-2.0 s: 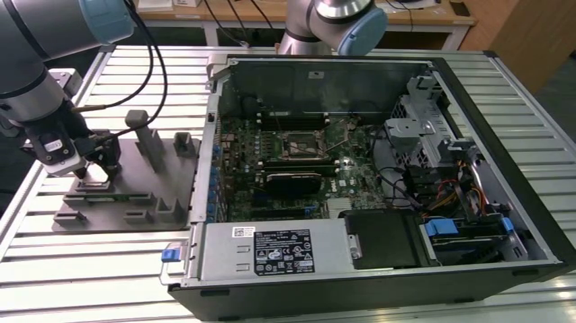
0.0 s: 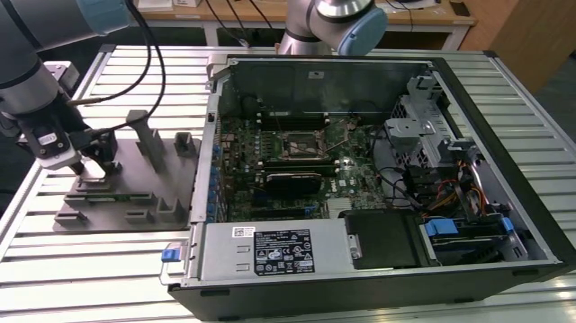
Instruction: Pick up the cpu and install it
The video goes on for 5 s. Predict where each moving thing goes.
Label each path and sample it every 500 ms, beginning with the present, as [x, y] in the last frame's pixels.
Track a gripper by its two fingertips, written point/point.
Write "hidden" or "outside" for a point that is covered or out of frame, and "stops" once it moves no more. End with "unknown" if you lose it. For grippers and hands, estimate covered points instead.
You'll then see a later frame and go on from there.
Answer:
silver square CPU: [93, 170] [89, 166] [86, 162] [82, 158] [78, 153] [74, 147] [70, 142] [67, 137] [64, 133] [60, 129] [57, 125]
gripper: [111, 171]/[86, 171] [108, 167]/[83, 167] [105, 162]/[79, 163] [101, 158]/[75, 158] [98, 153]/[71, 153] [95, 148]/[67, 148] [91, 142]/[63, 143] [87, 137]/[59, 138] [84, 134]/[56, 134] [81, 129]/[52, 130] [79, 125]/[49, 126]

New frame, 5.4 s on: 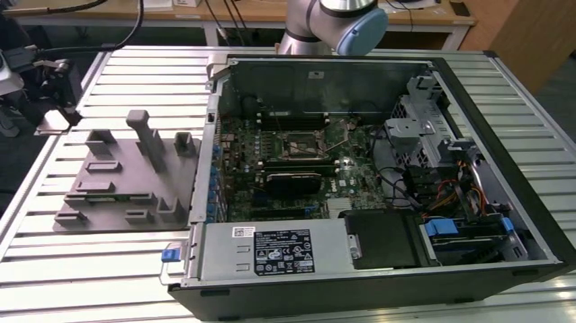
silver square CPU: [54, 122] [51, 119] [48, 115] [45, 112] [41, 108] [36, 103] [32, 97] [27, 91] [23, 86] [19, 82] [16, 77]
gripper: [76, 122]/[46, 123] [74, 119]/[43, 119] [72, 116]/[41, 116] [69, 112]/[38, 113] [67, 108]/[35, 109] [63, 103]/[30, 103] [59, 97]/[25, 98] [55, 91]/[21, 92] [51, 86]/[17, 87] [48, 82]/[13, 83] [45, 77]/[9, 78]

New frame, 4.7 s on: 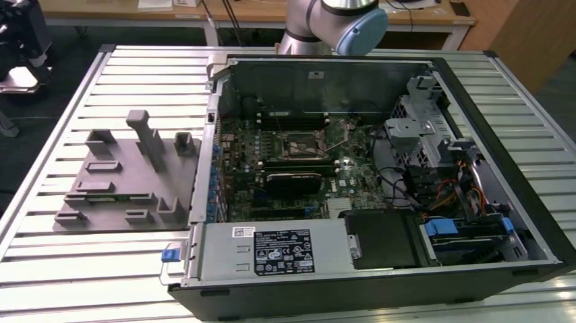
silver square CPU: [18, 80] [15, 75] [13, 72] [13, 71] [14, 71] [16, 71] [18, 71] [20, 71] [22, 71] [24, 71] [27, 71]
gripper: [47, 80]/[12, 81] [43, 75]/[7, 76] [40, 71]/[4, 71] [40, 70]/[3, 71] [41, 70]/[5, 71] [43, 70]/[7, 71] [45, 70]/[9, 71] [47, 70]/[11, 71] [49, 70]/[13, 71] stops

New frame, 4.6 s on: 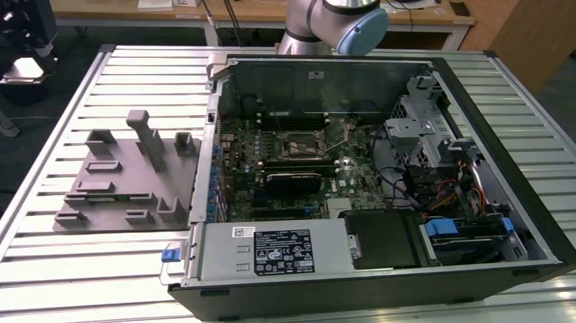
silver square CPU: [24, 71] [28, 71] [32, 71] [39, 70] [46, 70] [53, 70] [57, 70] [61, 69] [64, 69] [67, 69] [69, 69]
gripper: [51, 70]/[15, 71] [54, 70]/[18, 71] [58, 70]/[22, 70] [65, 70]/[29, 70] [71, 70]/[35, 70] [77, 69]/[42, 70] [83, 69]/[47, 69] [86, 69]/[50, 69] [88, 69]/[52, 69] [90, 69]/[55, 69] [93, 68]/[57, 69]

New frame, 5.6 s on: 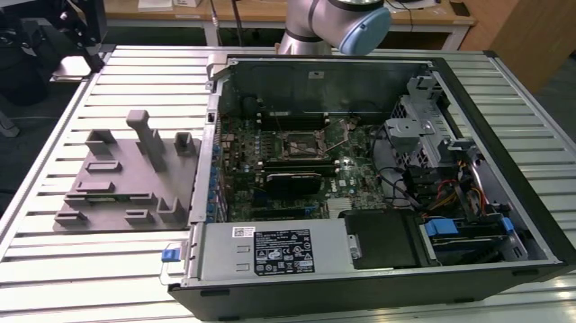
silver square CPU: [73, 69] [78, 69] [84, 69] [89, 68] [95, 67] [101, 67] [106, 66] [111, 66] [116, 66] [121, 65] [127, 65]
gripper: [97, 68]/[61, 69] [101, 68]/[66, 69] [106, 68]/[71, 68] [111, 68]/[76, 68] [117, 67]/[82, 68] [122, 67]/[88, 68] [128, 67]/[93, 67] [132, 67]/[98, 67] [137, 66]/[103, 67] [142, 66]/[108, 67] [148, 66]/[114, 66]

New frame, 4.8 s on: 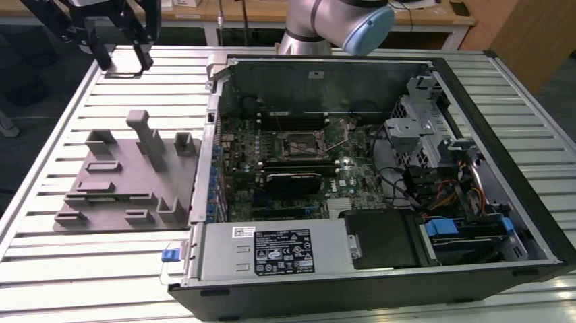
silver square CPU: [124, 65] [131, 65] [138, 65] [145, 64] [152, 64] [159, 63] [166, 63] [172, 63] [179, 62] [186, 62] [193, 62]
gripper: [146, 66]/[111, 66] [151, 66]/[117, 66] [158, 65]/[124, 66] [165, 65]/[131, 66] [171, 65]/[137, 65] [178, 65]/[144, 65] [184, 64]/[151, 65] [191, 64]/[157, 64] [197, 64]/[164, 64] [204, 63]/[171, 64] [211, 63]/[178, 63]

